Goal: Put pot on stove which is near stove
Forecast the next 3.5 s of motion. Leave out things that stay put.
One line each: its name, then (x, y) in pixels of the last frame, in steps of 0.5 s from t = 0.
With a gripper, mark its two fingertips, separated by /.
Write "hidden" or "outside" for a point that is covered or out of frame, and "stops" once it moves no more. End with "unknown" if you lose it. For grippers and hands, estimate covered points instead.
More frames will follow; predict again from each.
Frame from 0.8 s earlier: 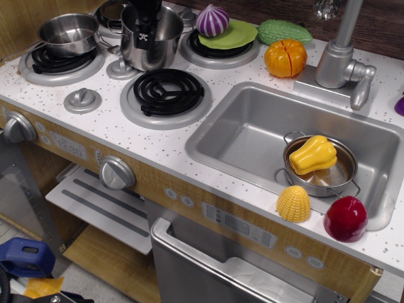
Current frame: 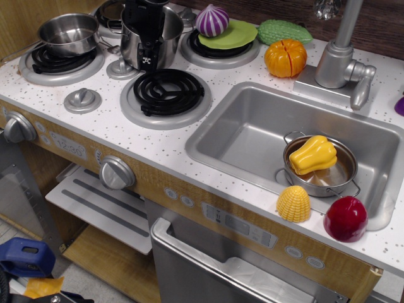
tall steel pot with two handles: (151, 37) (151, 36) (151, 35) (150, 34) (156, 38) (163, 47) (172, 51) (172, 64)
black robot gripper: (147, 71)/(150, 55) (142, 64)/(144, 55) (146, 59)/(147, 51) (153, 53)/(152, 46) (166, 55)/(163, 49) (180, 63)/(175, 57) (192, 68)/(187, 62) (191, 81)/(186, 75)

